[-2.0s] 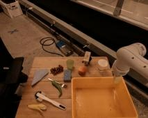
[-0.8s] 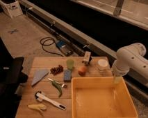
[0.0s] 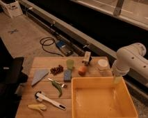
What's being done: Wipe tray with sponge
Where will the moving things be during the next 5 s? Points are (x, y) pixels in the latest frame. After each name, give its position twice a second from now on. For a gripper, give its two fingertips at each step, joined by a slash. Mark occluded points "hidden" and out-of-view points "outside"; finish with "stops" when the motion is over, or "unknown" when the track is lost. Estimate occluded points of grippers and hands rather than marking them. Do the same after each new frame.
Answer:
robot's right gripper: (115, 84)/(111, 70) (115, 84)/(111, 70) (115, 84)/(111, 70) (115, 84)/(111, 70) (105, 80)/(100, 67) (89, 79)/(82, 66) (87, 79)/(79, 66) (86, 75)/(77, 64) (79, 70)/(69, 61) (73, 71)/(62, 64) (72, 73)/(60, 68)

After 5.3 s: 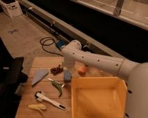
blue-grey sponge: (67, 76) (67, 76) (67, 76) (67, 76) (66, 75) (66, 75) (67, 74) (69, 71) (73, 67) (80, 68) (84, 76)
robot's right gripper: (72, 73)/(60, 68) (73, 74)/(62, 70) (74, 75)/(63, 71) (73, 75)/(63, 72) (72, 76)/(61, 73) (68, 77)/(60, 74) (65, 76)/(64, 75) (68, 72)/(67, 72) (73, 67)/(72, 67) (80, 66)/(79, 65) (83, 73)/(82, 72)

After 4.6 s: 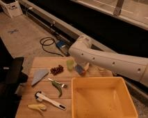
blue-grey sponge: (82, 68) (85, 78) (88, 89) (91, 100) (91, 99) (99, 98) (103, 98) (104, 98) (103, 98) (102, 97) (101, 95)
robot's right gripper: (81, 67)/(80, 66) (84, 75)/(83, 74) (87, 88)/(87, 87) (91, 100)/(91, 98) (91, 100)/(91, 99) (99, 98)/(98, 97) (104, 98)/(104, 97) (104, 98)/(104, 97) (104, 98)/(104, 97) (103, 97)/(103, 96) (100, 95)/(100, 94)

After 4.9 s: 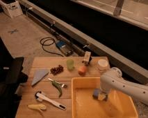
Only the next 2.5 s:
blue-grey sponge: (100, 95) (103, 96) (105, 96) (108, 97) (100, 96) (95, 101)
robot's right gripper: (101, 95)/(101, 94) (98, 97)/(98, 96) (103, 103)/(103, 102) (108, 98)/(108, 97) (102, 95)/(102, 94) (93, 101)/(93, 100)

